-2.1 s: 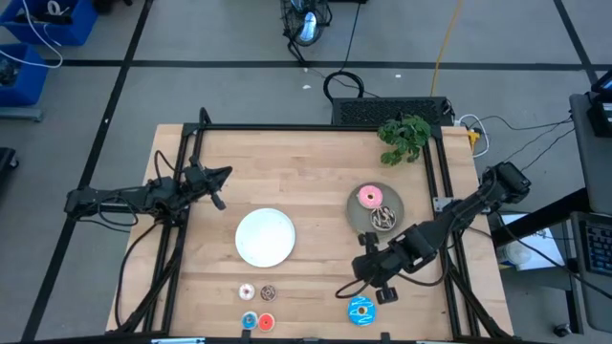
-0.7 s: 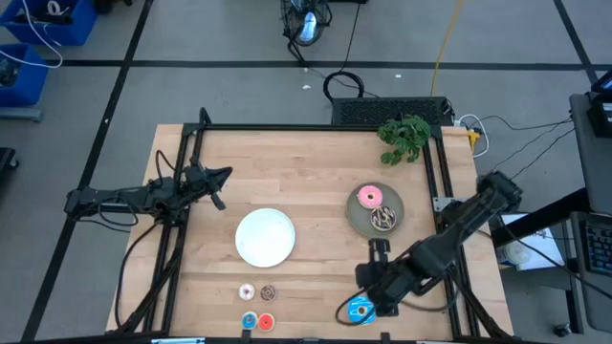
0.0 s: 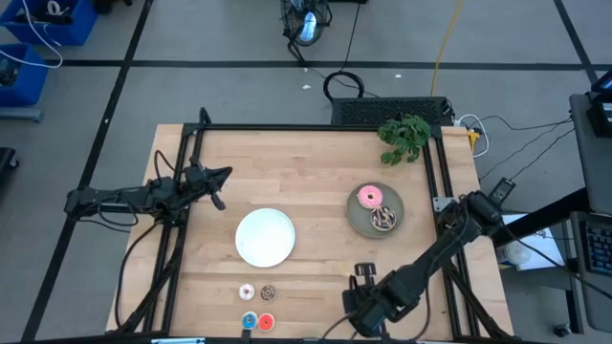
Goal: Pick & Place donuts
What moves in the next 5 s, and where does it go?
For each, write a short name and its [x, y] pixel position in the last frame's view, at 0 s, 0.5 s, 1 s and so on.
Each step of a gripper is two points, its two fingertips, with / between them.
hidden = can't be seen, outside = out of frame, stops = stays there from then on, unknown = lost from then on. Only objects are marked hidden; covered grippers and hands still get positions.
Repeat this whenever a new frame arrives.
large blue donut: hidden [361, 311] hidden hidden [361, 311] [361, 300] [361, 273] [362, 232] [359, 213] stops
robot's right gripper: [358, 301]/[358, 301] [363, 306]/[362, 298] [360, 307]/[359, 290] [362, 310]/[360, 294] [360, 308]/[358, 294] [357, 302]/[357, 301] [363, 280]/[363, 279] [363, 219]/[363, 218] [357, 213]/[357, 212] stops

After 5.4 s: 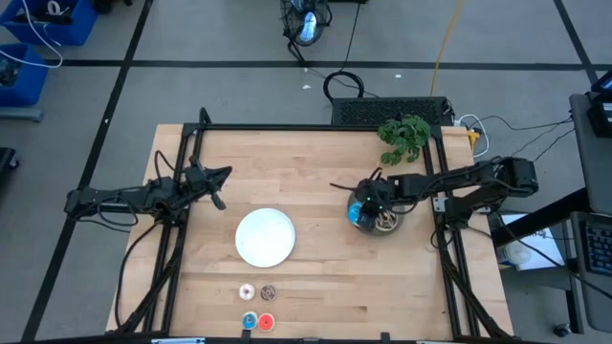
robot's left gripper: [233, 167]/[233, 168] [233, 167]/[233, 168] [233, 167]/[233, 168] [233, 167]/[233, 168] [232, 167]/[233, 168] [236, 175]/[236, 176] [243, 196]/[243, 197] [249, 206]/[250, 207] [259, 259]/[259, 260] [257, 283]/[257, 285] [247, 280]/[251, 291]
robot's right gripper: [359, 211]/[361, 206] [359, 212]/[366, 199] [361, 199]/[367, 186] [370, 188]/[370, 188] [375, 198]/[375, 198] [380, 197]/[380, 197] [384, 211]/[384, 211] stops

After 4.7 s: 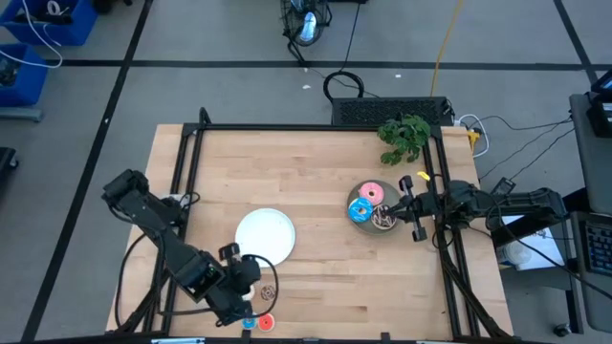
small white donut: [247, 291] [247, 291] hidden hidden hidden hidden hidden hidden [248, 281] [245, 258] [250, 248]
robot's left gripper: [255, 281]/[255, 283] [247, 276]/[251, 291] [249, 287]/[252, 304] [248, 283]/[253, 302] [245, 278]/[249, 300] [246, 280]/[250, 302] [245, 280]/[249, 301] [247, 284]/[249, 297] [250, 274]/[252, 289] [251, 254]/[252, 266] [256, 234]/[260, 245]

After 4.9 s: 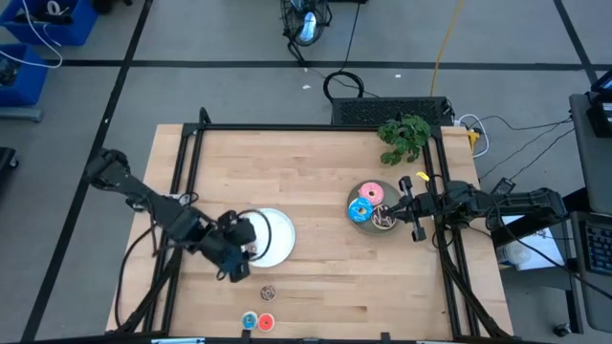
robot's left gripper: [255, 242]/[258, 254] [260, 212]/[265, 222] [270, 217]/[273, 227] [269, 216]/[273, 226] [267, 216]/[271, 225] [263, 215]/[269, 229] [260, 210]/[269, 231] [263, 234]/[264, 239] [264, 247]/[264, 248] [266, 242]/[266, 243] [268, 242]/[268, 243]

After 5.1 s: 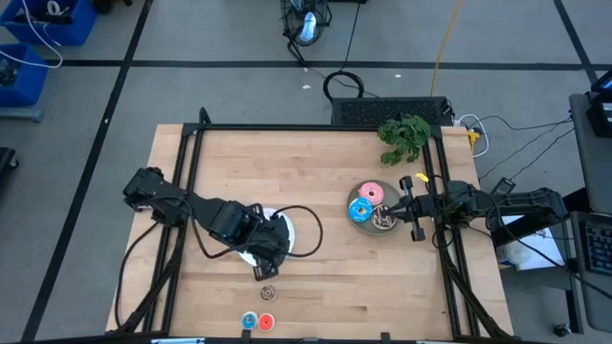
robot's left gripper: [273, 245]/[273, 245] [281, 268]/[281, 268] [279, 278]/[279, 284] [280, 284]/[278, 303] [270, 285]/[269, 305] [268, 281]/[266, 299] [272, 283]/[269, 302] [272, 283]/[270, 302] [272, 287]/[271, 297] [264, 263]/[265, 276] [258, 249]/[260, 261]

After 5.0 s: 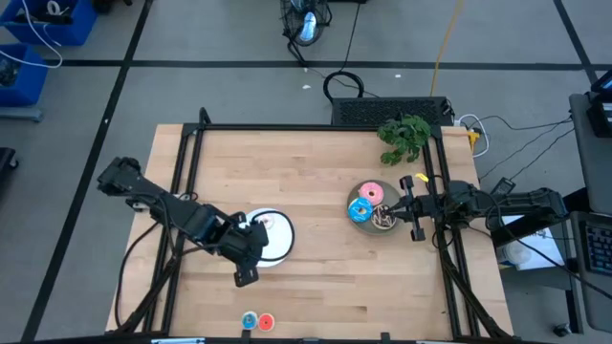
robot's left gripper: [258, 249]/[260, 261] [255, 245]/[258, 258] [250, 218]/[255, 230] [253, 217]/[256, 228] [258, 226]/[261, 236] [257, 228]/[260, 238] [258, 229]/[260, 240] [257, 229]/[259, 242] [255, 227]/[258, 247] [268, 234]/[270, 245] [263, 245]/[263, 245]

